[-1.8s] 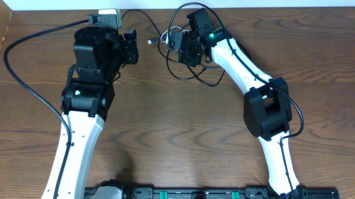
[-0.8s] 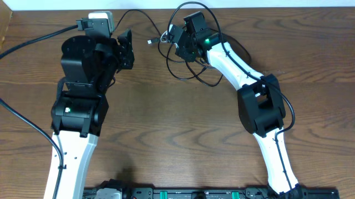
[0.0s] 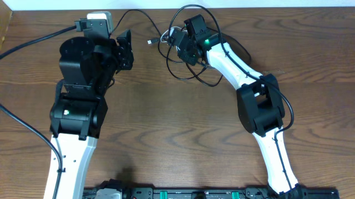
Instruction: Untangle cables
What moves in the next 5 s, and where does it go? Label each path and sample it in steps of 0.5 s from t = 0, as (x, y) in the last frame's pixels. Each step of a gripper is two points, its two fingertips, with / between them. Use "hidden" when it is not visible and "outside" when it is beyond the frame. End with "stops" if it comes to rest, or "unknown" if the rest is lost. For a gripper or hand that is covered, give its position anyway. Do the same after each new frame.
white cable: (175, 37) (173, 42) (169, 47) (167, 48) (166, 47) (165, 46) (163, 44) (153, 30) (149, 30) (147, 30) (156, 27)
long black cable: (158, 44) (155, 43) (151, 44) (150, 44) (150, 44) (150, 44) (148, 45) (141, 37) (141, 41) (143, 44) (153, 42)
shorter black cable: (210, 59) (206, 52) (201, 53) (199, 54) (199, 54) (199, 54) (197, 51) (172, 46) (172, 48) (175, 50) (185, 48)
robot's left gripper: (111, 31)/(128, 32) (109, 32)/(127, 32) (106, 34)/(124, 34) (106, 33)/(124, 32) (106, 32)/(125, 32) (105, 31)/(125, 31) (105, 31)/(125, 31) (102, 33)/(122, 33) (111, 29)/(128, 29) (114, 31)/(131, 31) (124, 27)/(141, 28)
robot's right gripper: (181, 55)/(186, 47) (183, 55)/(183, 55) (169, 47)/(169, 47) (169, 46)/(173, 37) (175, 57)/(178, 47) (179, 59)/(182, 51) (177, 54)/(177, 54) (170, 35)/(170, 35) (169, 23)/(169, 23) (161, 25)/(161, 25) (166, 25)/(166, 25)

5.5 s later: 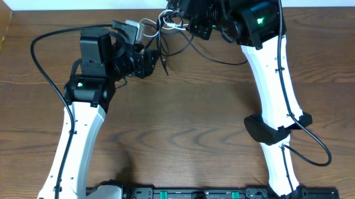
white cable: (164, 24) (163, 33) (169, 28) (168, 31) (167, 36) (174, 36) (183, 33) (191, 31) (154, 59) (96, 101) (98, 100)
long black cable: (162, 40) (158, 47) (162, 43) (159, 46) (157, 49) (153, 44) (147, 37) (141, 29) (121, 45) (96, 71) (98, 74)
shorter black cable: (196, 46) (191, 53) (195, 50) (192, 52) (185, 50) (186, 48) (192, 51) (197, 53) (167, 67) (120, 87) (128, 101)
robot's left gripper: (144, 46)/(159, 52) (151, 45)/(165, 53) (156, 47)/(157, 48) (144, 42)/(159, 49) (152, 48)/(153, 49) (140, 41)/(141, 42) (116, 35)/(118, 35) (44, 22)/(46, 22) (24, 20)/(26, 20) (64, 16)/(69, 16) (84, 23)/(92, 24)
robot's right gripper: (181, 16)/(181, 16) (167, 25)/(167, 25) (170, 23)/(170, 23) (175, 20)/(175, 20) (168, 23)/(168, 23) (191, 10)/(191, 10) (223, 0)/(223, 0) outside (237, 8)/outside (201, 31)/(214, 2) (198, 33)/(210, 3)

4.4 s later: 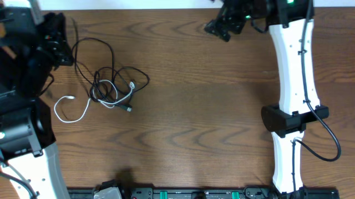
white cable: (95, 101) (98, 100) (99, 99) (99, 99) (99, 99) (99, 99) (96, 101) (122, 104) (161, 88) (180, 78) (180, 74)
long black cable: (95, 71) (98, 74) (99, 76) (99, 76) (99, 76) (99, 76) (99, 76) (104, 84) (143, 84) (161, 87) (160, 87)
shorter black cable: (119, 85) (127, 99) (131, 107) (131, 107) (131, 107) (131, 107) (135, 102) (151, 80) (182, 54) (198, 45) (192, 44)
robot's left gripper: (57, 15)/(63, 15) (84, 21)/(92, 22) (95, 54)/(101, 53) (100, 70)/(109, 68) (118, 91)/(127, 90) (117, 98)/(129, 100) (122, 95)/(125, 95) (149, 71)/(150, 72) (185, 39)/(186, 39) (203, 26)/(206, 27) (152, 16)/(173, 19)
robot's right gripper: (205, 30)/(219, 1) (198, 33)/(210, 4) (202, 19)/outside (209, 16)/outside (216, 12)/outside (216, 11)/outside (218, 10)/outside (232, 6)/outside (245, 6)/outside (255, 8)/outside (223, 39)/(235, 17)

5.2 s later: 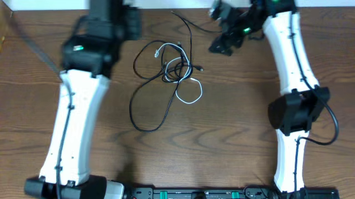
white cable: (179, 72) (179, 72) (179, 72) (179, 72) (179, 72) (179, 72) (174, 68) (180, 45) (188, 27) (193, 23) (194, 24)
long black cable: (159, 87) (159, 87) (159, 87) (159, 87) (159, 87) (159, 87) (157, 79) (173, 61) (180, 51) (182, 49) (182, 49)
shorter black cable: (189, 43) (191, 43) (191, 43) (191, 43) (191, 43) (191, 43) (187, 35) (188, 27) (200, 24) (204, 23) (205, 23)
robot's left gripper: (109, 15)/(132, 15) (85, 28)/(108, 26) (83, 28)/(106, 27) (84, 29)/(108, 28) (89, 29)/(112, 29) (89, 29)/(112, 29) (89, 29)/(112, 29) (93, 29)/(116, 29) (104, 28)/(126, 29) (157, 28)/(176, 34) (174, 32)/(187, 37)
robot's right gripper: (209, 50)/(218, 28) (180, 66)/(187, 45) (162, 77)/(165, 63) (176, 87)/(175, 72) (174, 73)/(173, 59) (174, 72)/(173, 71) (170, 55)/(170, 55) (176, 20)/(176, 20) outside outside outside

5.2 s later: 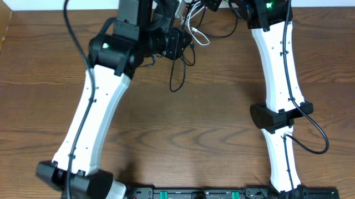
white cable: (194, 24) (192, 25) (186, 25) (168, 25) (144, 55) (137, 70) (152, 69) (162, 67) (158, 69) (146, 67) (163, 69)
long black cable: (182, 49) (174, 47) (159, 45) (143, 43) (120, 57) (115, 61) (125, 58) (134, 56) (132, 57) (127, 56) (137, 57)
shorter black cable: (205, 23) (205, 23) (207, 23) (206, 32) (189, 59) (180, 67) (186, 68) (193, 69) (191, 70) (186, 69) (190, 69)
robot's left gripper: (180, 34)/(190, 38) (182, 37)/(183, 37) (142, 28)/(143, 29) (104, 26)/(105, 26) (114, 25)/(115, 25) (125, 24)/(126, 24) (127, 7)/(128, 8) outside outside outside outside
robot's right gripper: outside outside outside outside outside (203, 13)/outside (195, 24)/(199, 10) (179, 42)/(182, 26) (172, 46)/(170, 29) (171, 57)/(166, 41) (167, 55)/(162, 41)

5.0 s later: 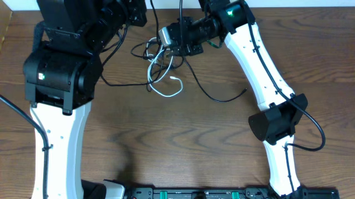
white cable: (163, 69) (149, 69) (160, 61) (171, 50) (195, 34) (116, 79) (137, 60) (143, 67) (146, 74) (139, 80) (139, 80)
long black cable: (137, 57) (137, 57) (143, 55) (142, 53) (145, 47) (114, 77) (133, 69) (137, 72) (139, 76) (136, 81) (136, 81)
shorter black cable: (190, 69) (190, 69) (195, 68) (201, 67) (210, 62) (174, 66) (183, 60) (185, 64) (185, 69) (181, 74) (180, 75)
robot's left gripper: outside outside outside outside outside (91, 1)/(92, 1) outside outside outside outside outside
robot's right gripper: (167, 55)/(162, 41) (161, 51)/(161, 51) (170, 42)/(170, 42) (180, 29)/(180, 29) (211, 5)/(211, 5) outside (219, 7)/(219, 5) (179, 45)/(177, 35) (166, 56)/(163, 44) (152, 63)/(147, 49) (149, 65)/(145, 52)

